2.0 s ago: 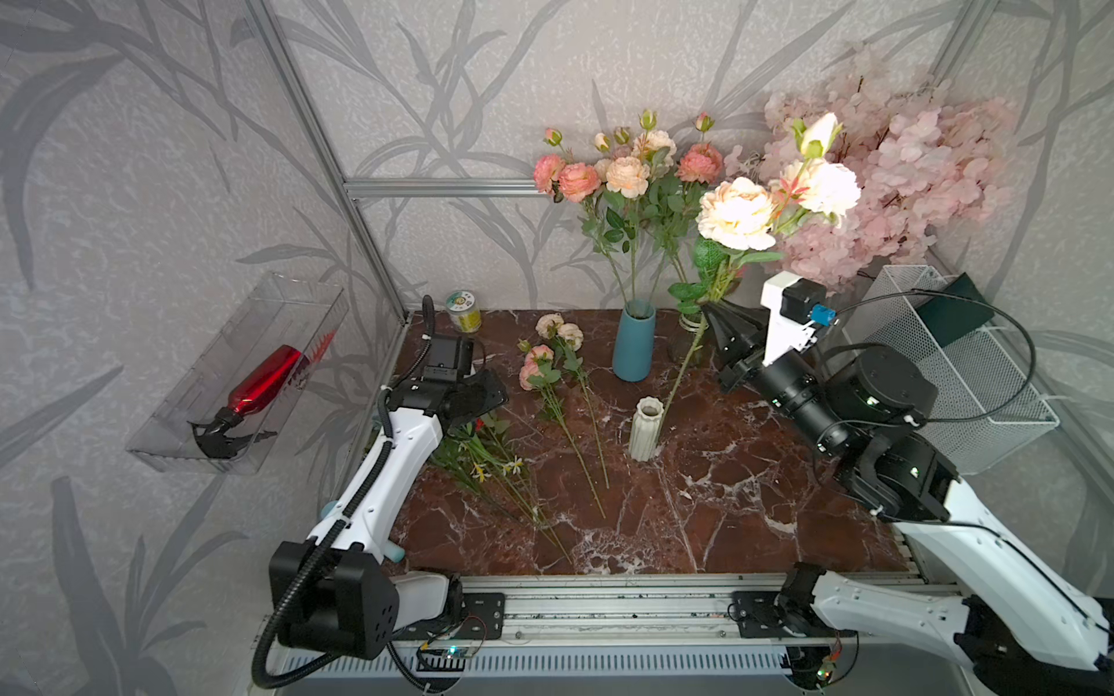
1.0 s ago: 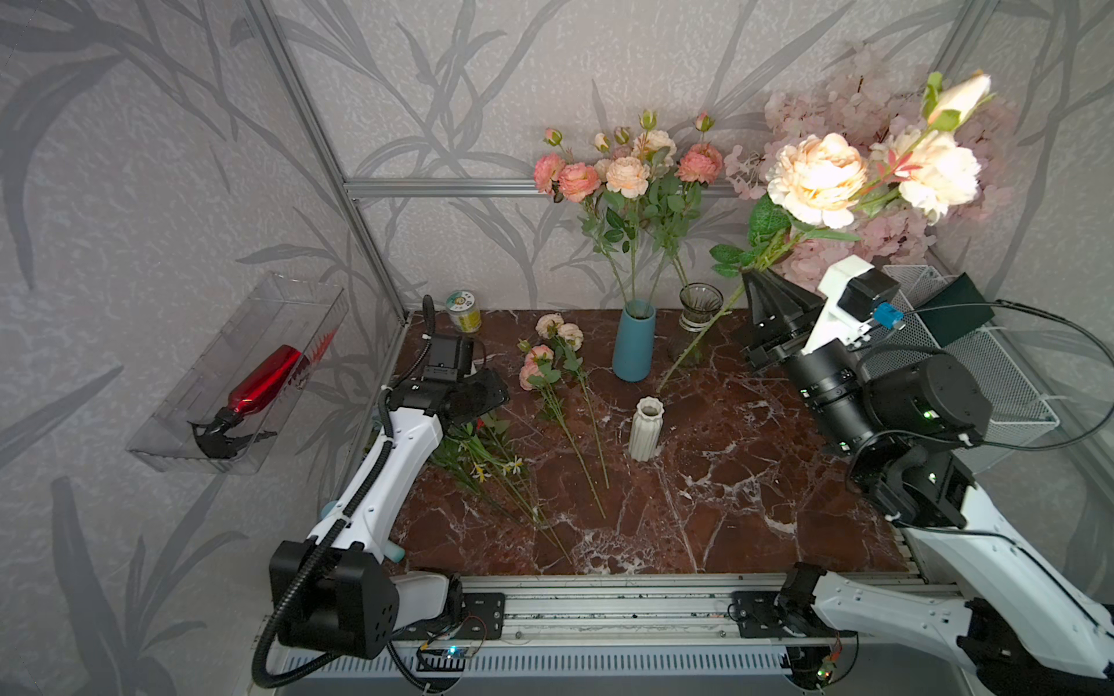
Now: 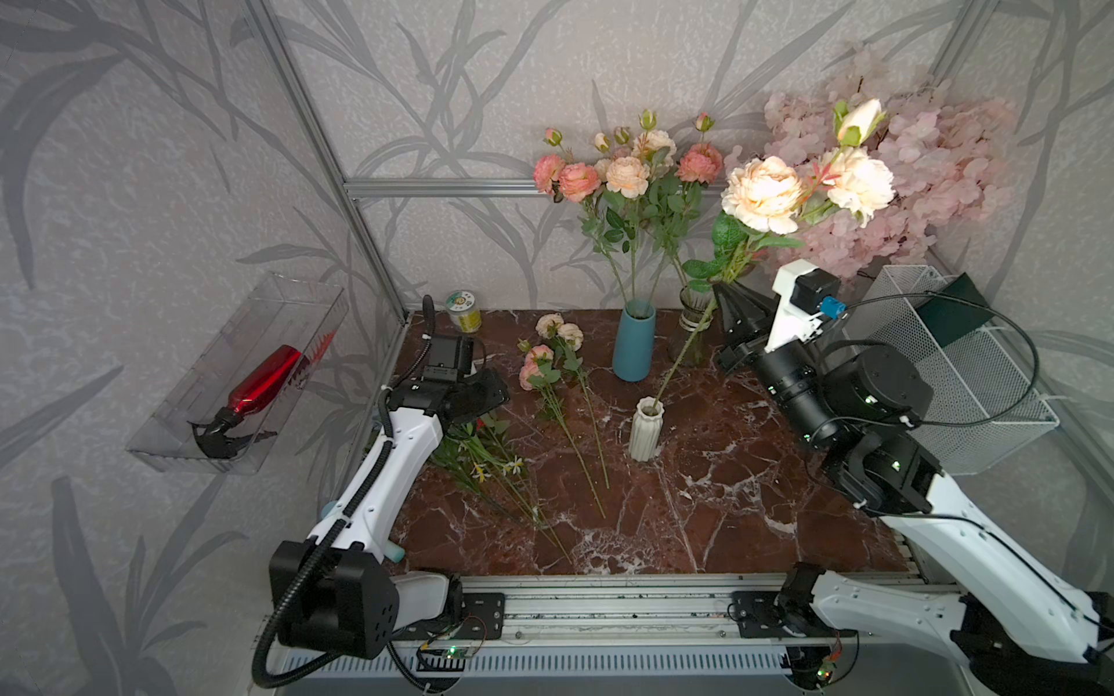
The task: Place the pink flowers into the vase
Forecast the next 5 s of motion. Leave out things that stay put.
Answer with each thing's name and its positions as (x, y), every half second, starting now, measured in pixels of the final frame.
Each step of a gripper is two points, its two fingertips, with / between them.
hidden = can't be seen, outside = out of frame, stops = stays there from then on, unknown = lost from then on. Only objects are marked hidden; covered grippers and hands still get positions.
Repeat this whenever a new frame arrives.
cream-peach rose stem: (773, 223) (722, 270) (724, 276) (732, 283) (744, 291) (745, 292) (743, 291) (750, 296) stops
left gripper: (505, 398)/(498, 386) (507, 398)/(500, 386) (514, 398)/(507, 386) (521, 399)/(514, 387) (528, 400)/(521, 388) (531, 401)/(525, 388) (534, 402)/(527, 388) (540, 406)/(537, 390) (540, 411)/(547, 396) (543, 413)/(555, 400) (546, 411)/(560, 400)
right gripper: (714, 285)/(719, 282) (688, 322)/(693, 318) (686, 326)/(692, 322) (686, 331)/(694, 328) (687, 338)/(699, 334) (682, 352)/(695, 348) (675, 369)/(689, 364) (678, 388)/(690, 382) (666, 409)/(675, 401) (655, 424)/(662, 414) (653, 436)/(660, 426)

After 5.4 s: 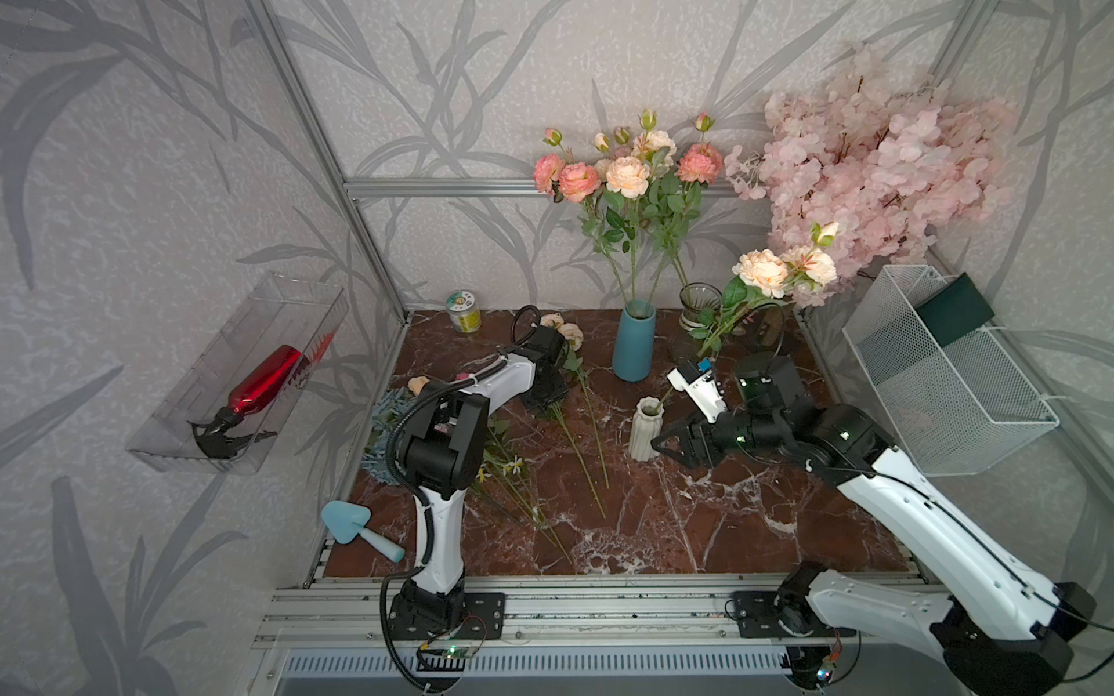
coral pink rose stem: (548, 393) (548, 393) (547, 393) (540, 377) (538, 353) (519, 327) stops
left gripper: (548, 409)/(564, 400) (548, 407)/(562, 400) (552, 405)/(555, 404) (542, 391)/(544, 388) (536, 369)/(538, 364) (520, 353)/(520, 348) (524, 351)/(524, 346) (524, 351)/(524, 345) (524, 350)/(524, 345) (531, 358)/(530, 343) (527, 371)/(526, 353)
right gripper: (651, 445)/(658, 435) (646, 444)/(653, 435) (642, 442)/(649, 433) (622, 440)/(629, 429) (594, 433)/(601, 423) (547, 402)/(554, 391) (526, 386)/(531, 374) (523, 380)/(528, 370) (521, 374)/(525, 366) stops

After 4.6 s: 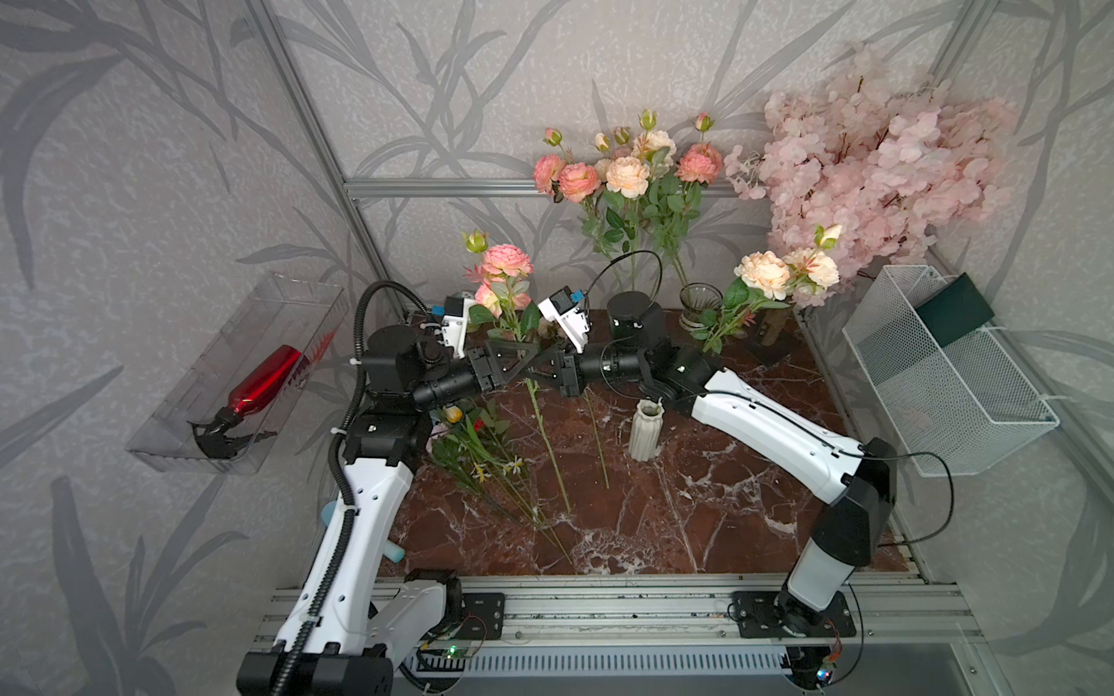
coral pink rose stem: (515, 315) (519, 322) (531, 325) (533, 323) (534, 320) (567, 296) (594, 278) (620, 259) (618, 262) (616, 266) (630, 263)
left gripper: (533, 360)/(531, 343) (524, 372)/(522, 355) (510, 379)/(507, 362) (504, 385)/(500, 370) (498, 391)/(493, 378) (493, 392)/(487, 378) stops
right gripper: (524, 371)/(526, 367) (532, 371)/(534, 368) (545, 367)/(548, 364) (553, 364)/(556, 360) (560, 360)/(564, 357) (582, 343)/(586, 339) (599, 332)/(604, 329) (616, 322)/(621, 318) (616, 324)/(621, 321) (624, 326)/(629, 322) (635, 322)/(640, 319)

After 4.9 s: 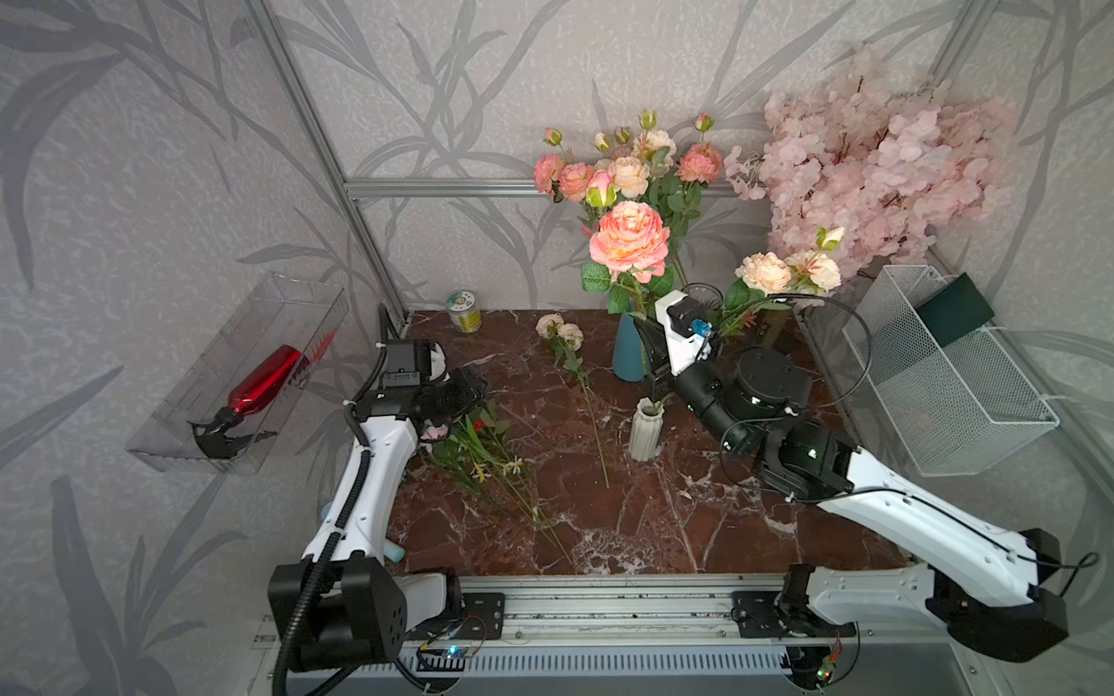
coral pink rose stem: (628, 263) (635, 264) (634, 262) (629, 256) (633, 245) (631, 256) (626, 272) (622, 286) (618, 298) (619, 307) (631, 313)
right gripper: (634, 322)/(639, 318) (639, 324)/(644, 320) (636, 321)/(641, 318) (630, 316)/(635, 313) (630, 308)/(636, 304) (632, 316)/(637, 313) (633, 331)/(638, 327) (631, 341)/(636, 338) (628, 350)/(634, 346) (629, 358)/(635, 355) (635, 365)/(644, 362)

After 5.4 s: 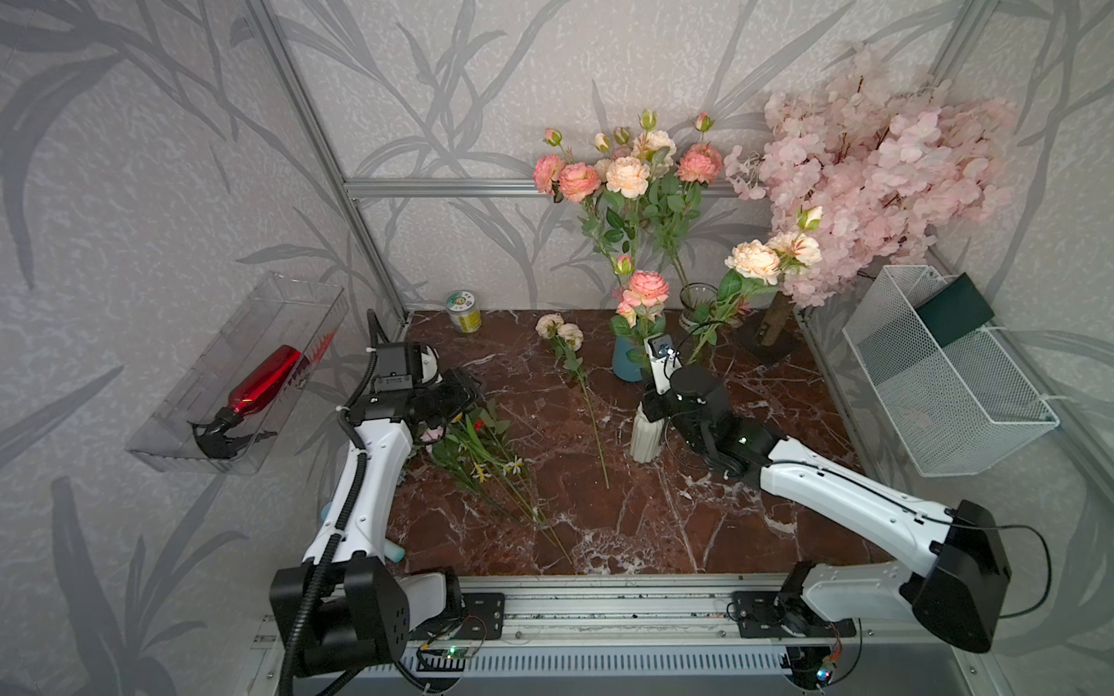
left gripper: (480, 395)/(475, 381) (498, 391)/(493, 376) (515, 386)/(511, 371) (541, 379)/(540, 364) (562, 386)/(573, 372) (569, 385)/(585, 376) (572, 383)/(584, 376) (575, 381)/(584, 377) (578, 379)/(583, 378) (575, 381)/(581, 379) (568, 380)/(573, 378)
right gripper: (639, 371)/(651, 367) (652, 379)/(665, 375) (665, 387)/(678, 382) (675, 398)/(689, 391) (681, 423)/(693, 414) (694, 432)/(705, 423) stops

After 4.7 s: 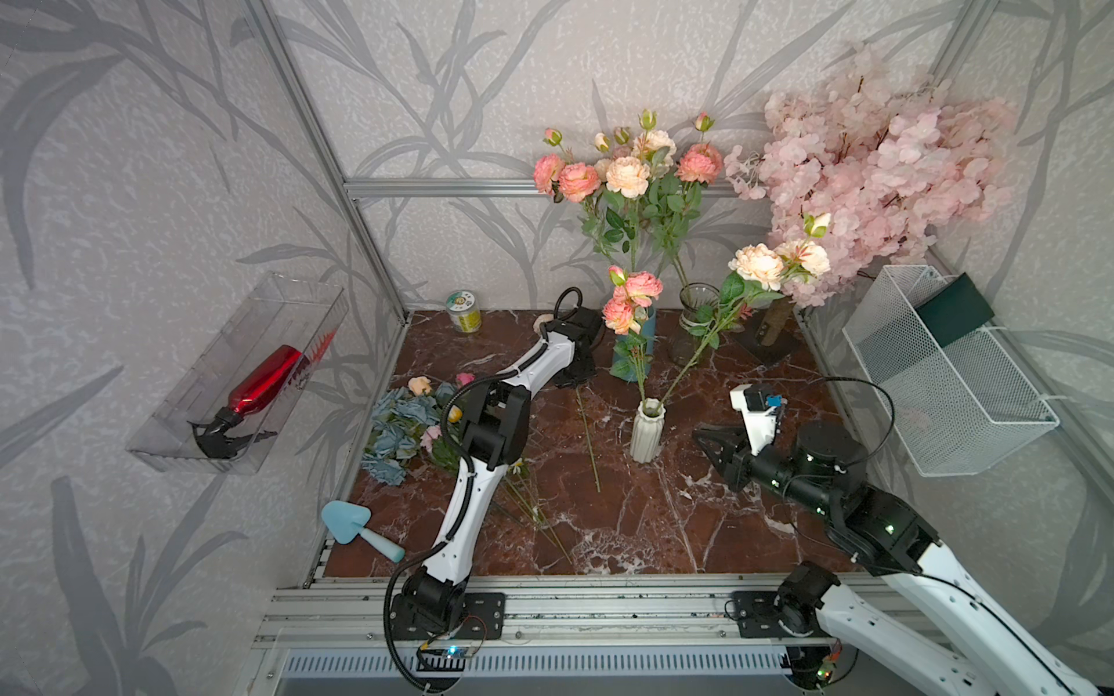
pale pink rose stem: (569, 365) (559, 360) (525, 353) (527, 343) (528, 341) (534, 345) stops
left gripper: (574, 381)/(580, 379) (564, 379)/(569, 378) (533, 371)/(536, 366) (537, 370)/(538, 365) (541, 387)/(541, 382) (546, 396)/(546, 392) (552, 402)/(552, 399) (554, 404)/(554, 401) (554, 405)/(554, 402) (555, 408)/(556, 401) (555, 418)/(557, 402)
right gripper: (693, 435)/(703, 428) (689, 433)/(700, 426) (678, 425)/(687, 415) (648, 431)/(656, 419) (607, 403)/(616, 392) (581, 381)/(589, 370) (558, 364)/(567, 352) (547, 357)/(555, 347) (540, 358)/(546, 350) stops

